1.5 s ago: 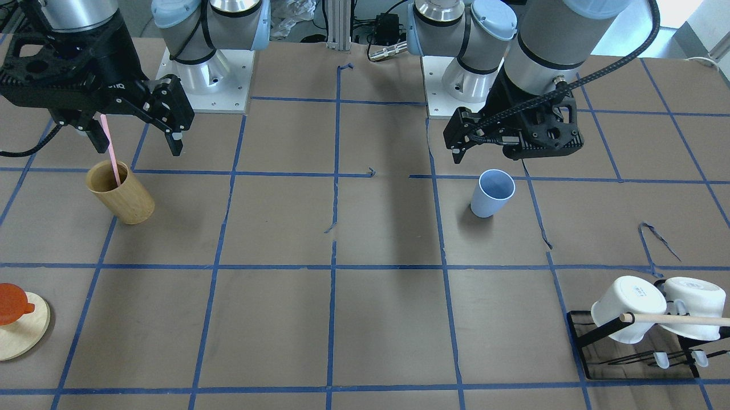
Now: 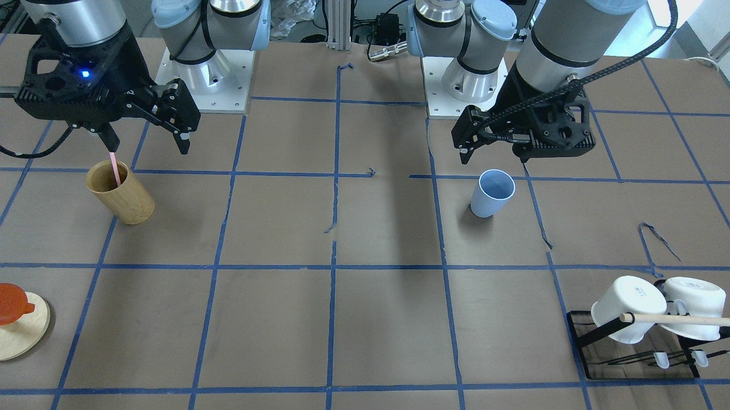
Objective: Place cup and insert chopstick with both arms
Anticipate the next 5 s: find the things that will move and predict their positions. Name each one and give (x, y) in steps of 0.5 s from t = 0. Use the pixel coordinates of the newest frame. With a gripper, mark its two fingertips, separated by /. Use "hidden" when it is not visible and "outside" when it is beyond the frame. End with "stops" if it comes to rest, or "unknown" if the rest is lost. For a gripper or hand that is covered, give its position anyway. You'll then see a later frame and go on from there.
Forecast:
robot's left gripper: (518, 158)/(465, 159) (517, 157)/(464, 159) (517, 157)/(464, 159) (517, 157)/(464, 159) (518, 157)/(464, 159) (518, 157)/(465, 159) (517, 157)/(464, 159) (513, 166)/(466, 168) (510, 187)/(467, 187) (494, 183)/(455, 182) (476, 185)/(468, 185)
robot's right gripper: (184, 150)/(120, 148) (185, 152)/(121, 150) (186, 153)/(123, 150) (186, 154)/(122, 151) (185, 154)/(122, 151) (185, 154)/(122, 151) (185, 154)/(122, 151) (173, 156)/(111, 151) (130, 159)/(75, 152) (133, 152)/(89, 139) (141, 145)/(101, 130)

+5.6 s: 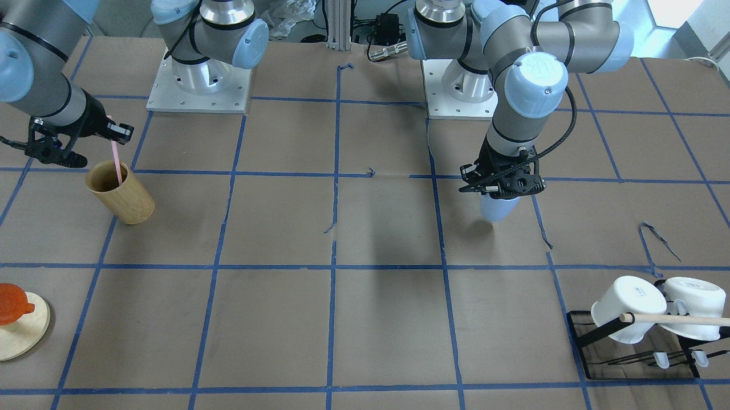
light blue cup: (498, 200) (444, 205) (389, 209) (343, 213) (333, 216) (335, 215) stops
pink chopstick: (117, 166) (106, 155) (95, 144) (91, 135) (114, 130) (173, 133) (232, 137) (290, 140) (309, 149) (328, 157) (338, 169)
robot's left gripper: (485, 190)/(483, 190) (465, 207)/(464, 208) (381, 218)/(380, 219) (330, 209)/(328, 210) (315, 197)/(300, 207) (363, 195)/(327, 219) (474, 177)/(430, 191) (518, 155)/(471, 168) (530, 161)/(478, 172) (522, 156)/(468, 157) (526, 139)/(470, 137)
robot's right gripper: (128, 141)/(113, 136) (114, 135)/(111, 134) (100, 118)/(96, 117) (94, 84)/(90, 83) (112, 80)/(107, 80) (135, 94)/(130, 93) (202, 105)/(198, 104) (298, 94)/(293, 93) (337, 103)/(333, 102) (349, 116)/(345, 115) (350, 127)/(347, 125)

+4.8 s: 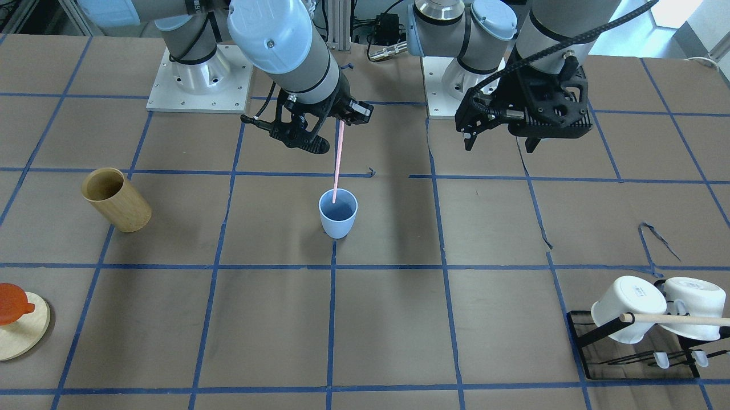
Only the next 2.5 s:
pink chopstick: (338, 162) (338, 177) (338, 189) (340, 191) stops
robot's left gripper: (524, 148)/(469, 146) (518, 131)/(464, 130) (517, 121)/(463, 121) (519, 100)/(466, 104) (516, 109)/(462, 111) (519, 111)/(464, 113)
robot's right gripper: (349, 119)/(346, 118) (354, 141)/(350, 139) (352, 146)/(349, 144) (353, 155)/(348, 152) (346, 170)/(312, 158) (274, 167)/(217, 164)

